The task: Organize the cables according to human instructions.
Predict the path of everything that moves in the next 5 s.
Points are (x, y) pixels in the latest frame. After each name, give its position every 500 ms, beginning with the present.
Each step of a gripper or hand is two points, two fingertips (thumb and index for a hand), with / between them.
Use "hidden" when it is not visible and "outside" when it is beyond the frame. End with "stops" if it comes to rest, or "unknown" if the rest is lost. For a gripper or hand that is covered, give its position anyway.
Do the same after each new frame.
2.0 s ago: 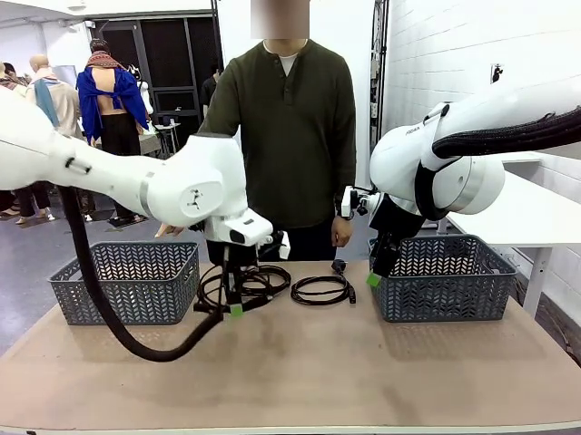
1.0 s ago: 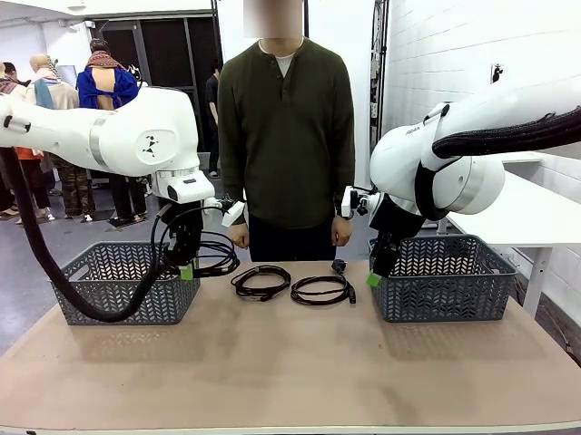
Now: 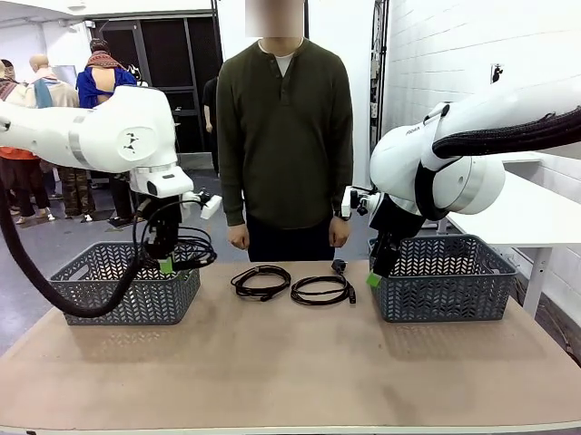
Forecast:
coiled black cable: (177, 250) (157, 239) (149, 244) (146, 250) (143, 262) (140, 280) (137, 288) stops
robot's left gripper: (169, 271)/(171, 268) (143, 255)/(145, 253) (140, 262)/(142, 259) (136, 267)/(137, 265) (137, 269)/(139, 267) (135, 269)/(141, 261) (130, 262)/(141, 246) (129, 261)/(140, 244) (128, 260)/(140, 243) (143, 251)/(151, 234) (153, 254)/(161, 235)

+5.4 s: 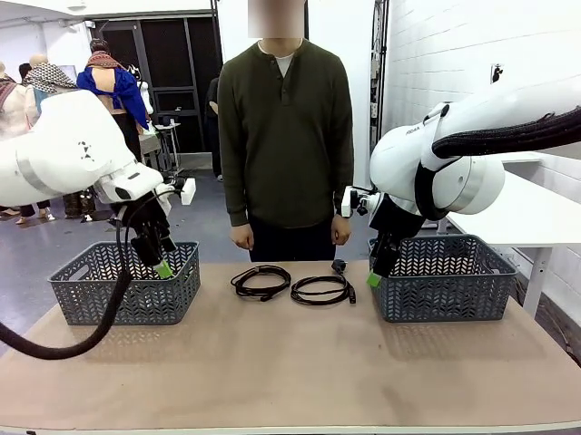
hand on the left: (251, 247)/(247, 250) (251, 246)/(247, 249) (252, 247)/(248, 249) (255, 244)/(251, 247) (266, 242)/(261, 245) (266, 240)/(261, 243) (258, 244)/(254, 247) (249, 246)/(245, 249) stops
hand on the right: (331, 242)/(336, 245) (334, 241)/(338, 245) outside outside (408, 229)/(422, 236) (409, 229)/(423, 236) (407, 229)/(422, 236) (401, 230)/(422, 236) stops
robot's left gripper: (166, 273)/(172, 250) (173, 289)/(177, 265) stops
robot's right gripper: (375, 258)/(370, 283) (375, 258)/(370, 283) (375, 258)/(370, 283) (375, 258)/(370, 283) (375, 258)/(370, 283) (375, 258)/(370, 283) (375, 258)/(370, 283) (364, 255)/(355, 278) (353, 247)/(335, 265) (347, 246)/(327, 261) (347, 245)/(327, 260)

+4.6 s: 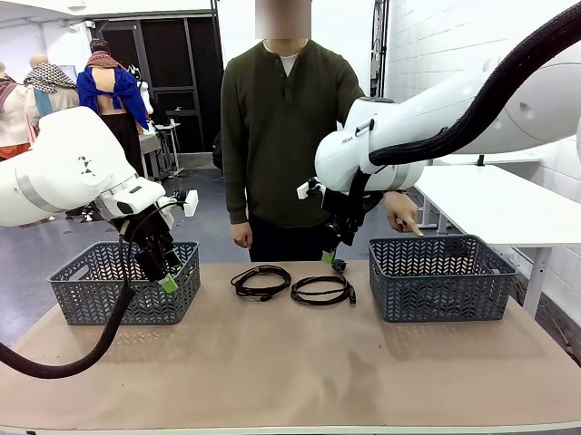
robot's right gripper: (347, 245)/(327, 261) (347, 245)/(327, 260) (346, 248)/(321, 261) (345, 253)/(318, 265) (351, 260)/(323, 270) (354, 268)/(326, 278) (354, 270)/(326, 280) (354, 270)/(326, 280) (353, 273)/(325, 283) stops

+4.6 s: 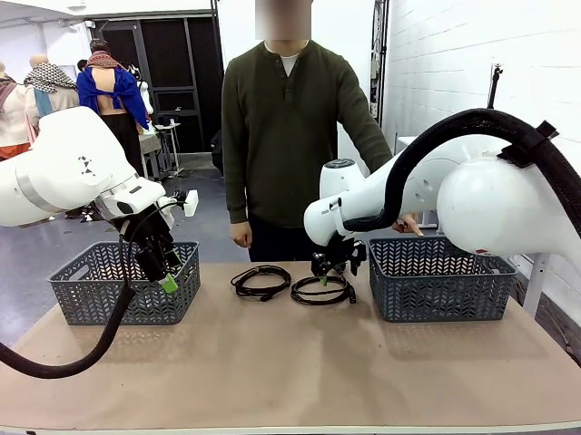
black power cable with plug: (324, 286) (324, 286) (324, 286) (324, 286) (324, 286) (317, 288) (315, 288) (316, 278) (325, 260) (345, 243) (361, 231)
hand on the right: (401, 231)/(422, 236) (401, 231)/(422, 236) (401, 232)/(422, 236) (401, 232)/(422, 236) (400, 232)/(422, 236) (400, 232)/(422, 236) (400, 232)/(422, 236) (399, 232)/(421, 235) (386, 233)/(405, 236) (357, 234)/(369, 238) (334, 236)/(339, 239)
robot's right gripper: (353, 274)/(324, 283) (354, 276)/(325, 285) (354, 278)/(326, 286) (354, 281)/(326, 289) (351, 283)/(325, 289) (342, 285)/(330, 287) (339, 285)/(334, 286) (339, 270)/(334, 272) (340, 246)/(336, 248) (363, 224)/(358, 225) (383, 221)/(379, 222)

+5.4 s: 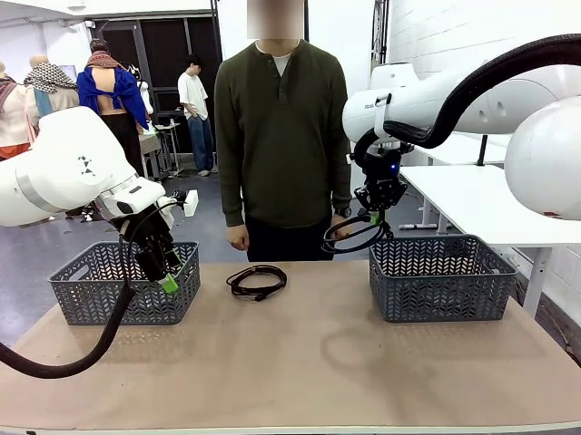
black power cable with plug: (358, 232) (360, 231) (378, 234) (395, 236) (409, 242) (420, 246) (418, 252) (423, 272) (426, 281) stops
robot's right gripper: (380, 222)/(376, 223) (384, 220)/(379, 221) (420, 209)/(415, 210) (431, 220)/(425, 221) (435, 232)/(430, 233) (447, 237)/(441, 238) (443, 242)/(438, 243) (446, 242)/(435, 243) (458, 235)/(430, 237) (461, 229)/(426, 232) (460, 229)/(426, 232)

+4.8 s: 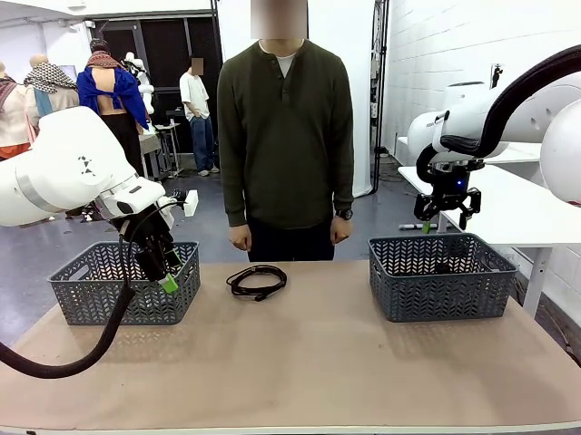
hand on the left: (249, 247)/(244, 251) (250, 247)/(245, 251) (251, 247)/(246, 250) (252, 247)/(247, 250) (252, 247)/(248, 250) (256, 247)/(251, 249) (260, 244)/(255, 247) (266, 240)/(261, 243) (267, 239)/(262, 242) (260, 243)/(256, 246) (253, 246)/(248, 248)
hand on the right: (331, 242)/(336, 244) (332, 241)/(337, 243) (333, 241)/(338, 243) (334, 242)/(340, 245) (337, 243)/(342, 246) outside (409, 229)/(424, 234) (412, 229)/(426, 235) (413, 229)/(427, 235) (409, 229)/(426, 235) (405, 230)/(426, 235)
robot's right gripper: (460, 229)/(426, 232) (454, 223)/(420, 226) (426, 215)/(392, 217) (412, 240)/(381, 246) (399, 255)/(370, 264) (395, 259)/(367, 269) (394, 259)/(367, 269) (394, 259)/(367, 269) (394, 259)/(366, 269) (394, 259)/(366, 269) (374, 260)/(337, 266)

